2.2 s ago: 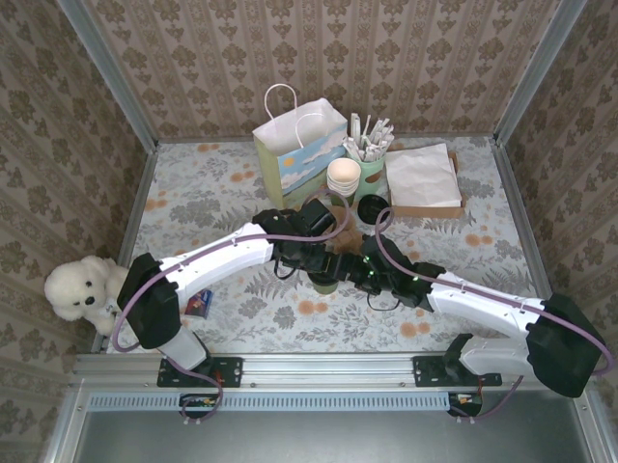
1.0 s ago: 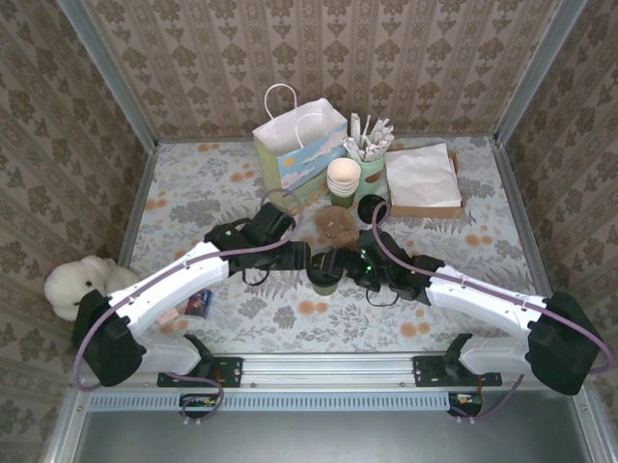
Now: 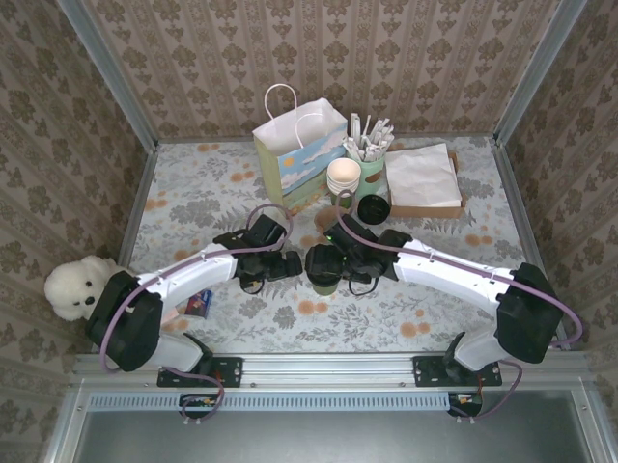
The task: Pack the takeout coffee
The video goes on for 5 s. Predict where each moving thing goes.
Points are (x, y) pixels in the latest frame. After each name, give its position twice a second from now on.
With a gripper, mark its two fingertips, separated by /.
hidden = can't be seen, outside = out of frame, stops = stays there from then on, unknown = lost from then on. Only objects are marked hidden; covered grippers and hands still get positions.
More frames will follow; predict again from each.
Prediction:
green coffee cup with black lid: (324, 276) (325, 277) (326, 277) (327, 278) (345, 287) (403, 271) (451, 249) (461, 237) (470, 224) (472, 221) (472, 215)
robot's left gripper: (262, 278)/(294, 270) (263, 278)/(295, 270) (264, 279)/(296, 270) (266, 279)/(297, 270) (265, 274)/(297, 266) (259, 255)/(289, 245) (259, 242)/(288, 231) (255, 227)/(282, 216) stops
robot's right gripper: (312, 266)/(346, 272) (312, 267)/(347, 272) (312, 269)/(344, 272) (315, 269)/(342, 273) (332, 278)/(359, 281) (391, 260)/(417, 270) (444, 233)/(467, 249) (462, 214)/(483, 231) (467, 206)/(487, 224) (467, 204)/(487, 222) (468, 198)/(487, 216)

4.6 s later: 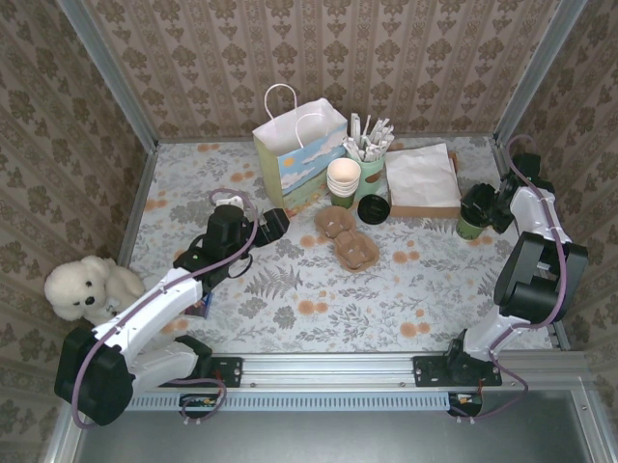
green coffee cup with black lid: (472, 221) (472, 213) (464, 206) stops
landscape-print paper bag: (300, 155) (300, 155) (300, 155) (300, 155) (300, 155) (300, 155) (300, 155) (300, 155) (296, 156) (284, 162) (282, 182)
robot's left gripper: (254, 227)/(282, 216) (254, 227)/(281, 216) (254, 226)/(281, 215) (253, 227)/(280, 215) (252, 227)/(280, 216) (237, 201)/(265, 185) (242, 160)/(272, 142) (252, 154)/(273, 142) (258, 151)/(258, 150) (238, 151)/(238, 151) (216, 171)/(216, 171)
robot's right gripper: (467, 204)/(487, 222) (467, 197)/(487, 215) (457, 187)/(477, 205) (456, 186)/(480, 207) (458, 182)/(483, 204) (437, 177)/(468, 196) (384, 231)/(414, 241) (379, 233)/(410, 242) (370, 240)/(402, 246) (350, 239)/(383, 244) (338, 229)/(368, 242)

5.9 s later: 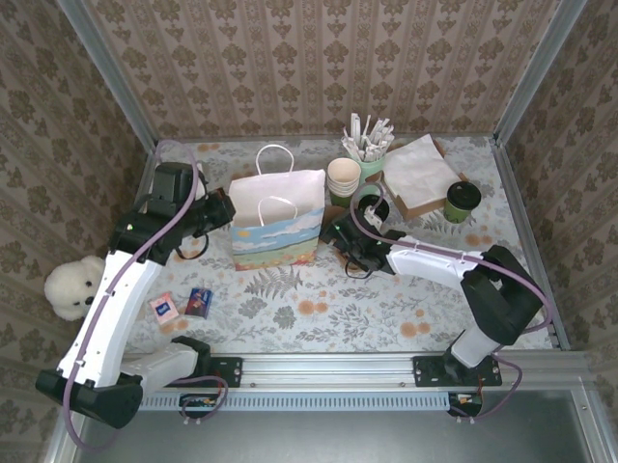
landscape-print paper bag: (277, 217) (281, 217) (285, 216) (289, 216) (287, 212) (288, 212) (295, 213) (302, 213) stops
brown cardboard cup carrier: (347, 238) (354, 242) (362, 246) (370, 250) (369, 251) (377, 255) (386, 265) (391, 271) stops
robot's left gripper: (229, 206)/(230, 206) (235, 203)/(237, 202) (237, 203)/(239, 202) (239, 203)/(241, 202) (238, 204)/(240, 203) (240, 205)/(242, 204) (247, 205)/(248, 204) (261, 209)/(265, 207) (255, 207)/(261, 205) (243, 205)/(267, 199) (234, 203)/(264, 196)
robot's right gripper: (328, 234)/(355, 253) (335, 246)/(365, 260) (376, 252)/(410, 264) (358, 234)/(380, 251) (359, 241)/(376, 254) (367, 248)/(380, 254) (383, 264)/(395, 263) (380, 274)/(405, 271) stops

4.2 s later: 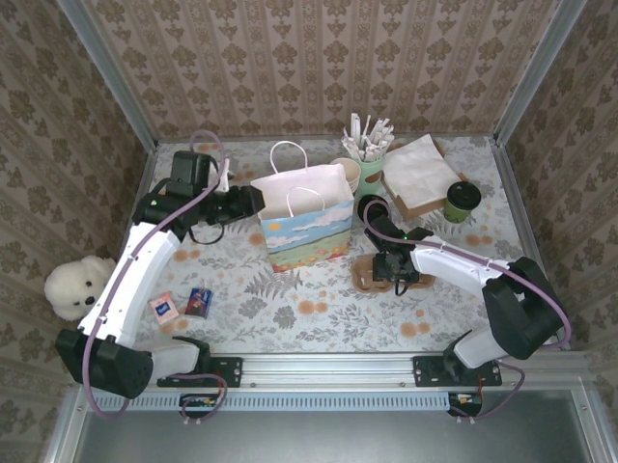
landscape-print paper bag: (304, 215) (304, 215) (304, 215) (304, 215) (304, 215) (304, 215) (304, 215) (304, 216) (304, 219) (308, 220) (319, 226)
brown cardboard cup carrier: (392, 273) (393, 273) (393, 273) (393, 273) (380, 235) (365, 188) (342, 162) (310, 167) (310, 179) (320, 204) (326, 224)
robot's left gripper: (251, 207)/(263, 203) (238, 204)/(267, 197) (233, 203)/(263, 196) (231, 203)/(261, 195) (223, 196)/(255, 190) (236, 165)/(266, 172) (258, 146)/(277, 152) (271, 149)/(278, 150) (276, 150)/(276, 150) (281, 159)/(281, 159) (291, 170)/(291, 170)
robot's right gripper: (382, 274)/(403, 275) (380, 273)/(402, 274) (384, 272)/(403, 273) (382, 276)/(401, 276) (390, 269)/(405, 269) (386, 196)/(402, 197) (321, 165)/(334, 168) (290, 163)/(300, 168) (299, 188)/(312, 193) (315, 209)/(329, 211) (324, 226)/(340, 226)

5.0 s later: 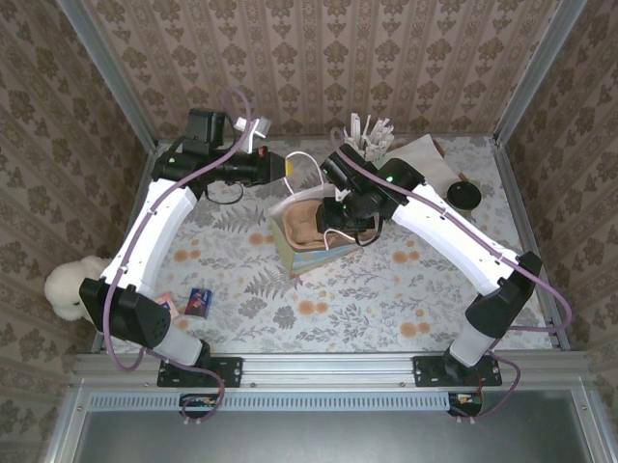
brown cardboard cup carrier: (326, 224) (325, 234) (327, 238) (326, 240) (323, 238) (323, 238) (323, 238) (323, 238) (323, 238) (323, 240) (322, 244)
robot's left gripper: (291, 170)/(291, 170) (303, 178)/(303, 178) (298, 171)/(298, 171) (302, 161)/(302, 160) (301, 166)/(305, 165) (274, 185)/(291, 201) (302, 225)/(309, 267) (334, 244)/(334, 281) (331, 257)/(331, 257) (334, 250)/(334, 250) (334, 238)/(334, 240)
robot's right gripper: (324, 226)/(340, 226) (326, 239)/(343, 237) (326, 242)/(341, 238) (323, 246)/(337, 242) (320, 241)/(334, 238) (320, 241)/(334, 239) (320, 240)/(334, 238) (320, 240)/(334, 238) (319, 240)/(333, 238) (320, 244)/(334, 242) (321, 251)/(334, 249)

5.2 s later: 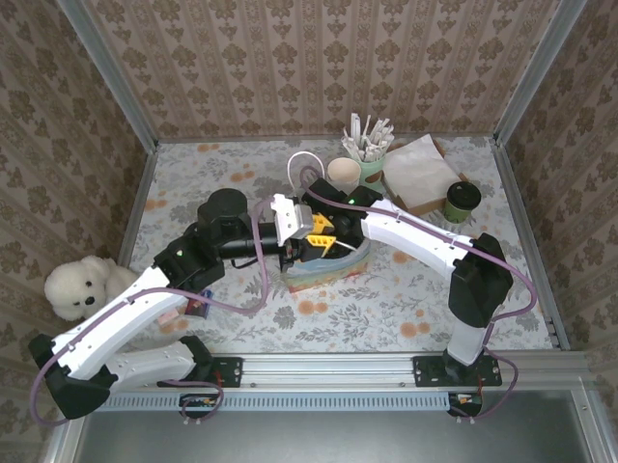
landscape-print paper bag: (322, 236) (322, 236) (322, 235) (322, 235) (325, 239) (329, 246) (329, 248) (328, 245) stops
brown cardboard cup carrier: (322, 245) (322, 245) (322, 245) (322, 244) (326, 248) (331, 252) (329, 253) (328, 258) (332, 260) (332, 264) (331, 266)
robot's left gripper: (333, 229)/(335, 240) (264, 166)/(293, 194) (274, 168)/(295, 172) (283, 159)/(303, 169) (302, 161)/(312, 169) (308, 176)/(321, 191) (311, 183)/(314, 187) (310, 178)/(310, 179) stops
robot's right gripper: (320, 251)/(333, 249) (319, 251)/(332, 248) (318, 250)/(332, 248) (317, 250)/(331, 247) (319, 251)/(332, 249) (329, 260)/(343, 257) (325, 260)/(338, 257) (326, 266)/(338, 262) (327, 270)/(339, 266) (328, 273)/(340, 269) (324, 274)/(338, 271)

